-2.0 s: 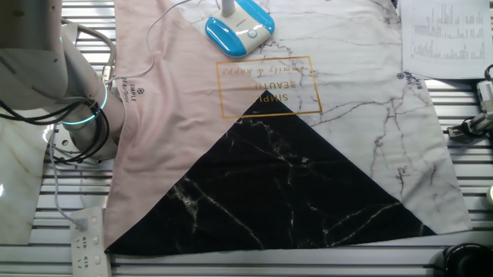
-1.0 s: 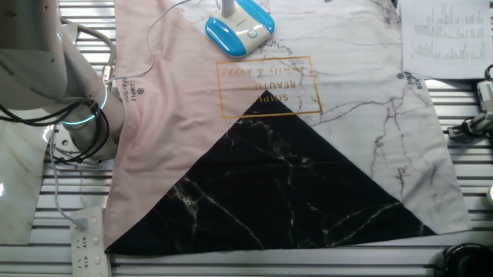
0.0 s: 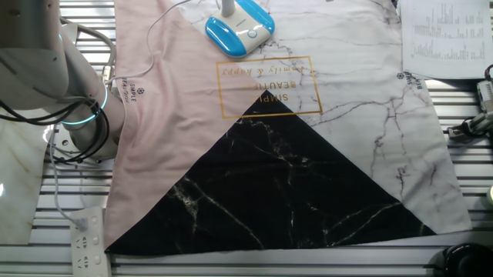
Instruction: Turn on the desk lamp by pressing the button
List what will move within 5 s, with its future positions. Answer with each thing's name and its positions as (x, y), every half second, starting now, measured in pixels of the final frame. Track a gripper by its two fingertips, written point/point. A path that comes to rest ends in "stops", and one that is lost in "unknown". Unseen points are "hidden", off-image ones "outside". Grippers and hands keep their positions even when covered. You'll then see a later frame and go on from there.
gripper: outside outside outside outside outside (327, 9)/(327, 9) (331, 11)/(331, 11) (337, 7)/(337, 7) (336, 6)/(336, 6) (331, 5)/(331, 5) (322, 13)/(322, 13)

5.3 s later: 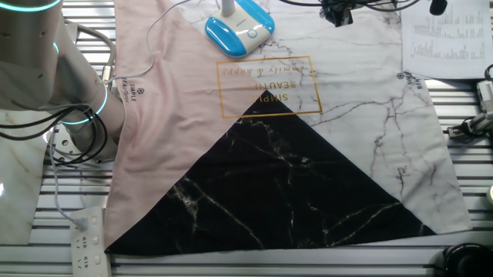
gripper: (321, 15)/(321, 15) (319, 15)/(319, 15) (315, 17)/(315, 17) (314, 18)/(314, 18) (313, 18)/(313, 18) (310, 17)/(310, 17) stops

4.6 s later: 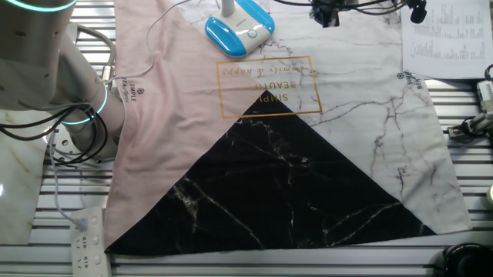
gripper: (311, 17)/(311, 17) (308, 18)/(308, 18) (306, 23)/(306, 23) (312, 22)/(312, 22) (312, 18)/(312, 18) (304, 14)/(304, 14) (299, 13)/(299, 13) (294, 11)/(294, 11) stops

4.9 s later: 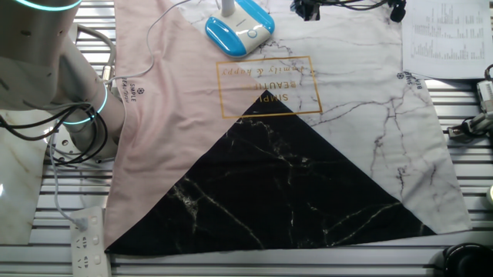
gripper: (291, 10)/(291, 10) (292, 10)/(292, 10) (292, 10)/(292, 10) (292, 11)/(292, 11) (291, 12)/(291, 12) (287, 19)/(287, 19) (277, 31)/(277, 31) (271, 34)/(271, 34) (271, 33)/(271, 33) (265, 35)/(265, 35) (263, 35)/(263, 35)

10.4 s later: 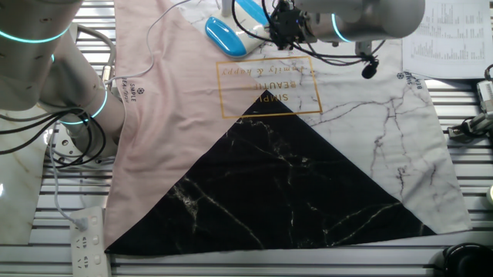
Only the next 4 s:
gripper: (265, 29)/(265, 29) (255, 29)/(255, 29) (253, 30)/(253, 30) (254, 30)/(254, 30) (250, 31)/(250, 31) (251, 31)/(251, 31) stops

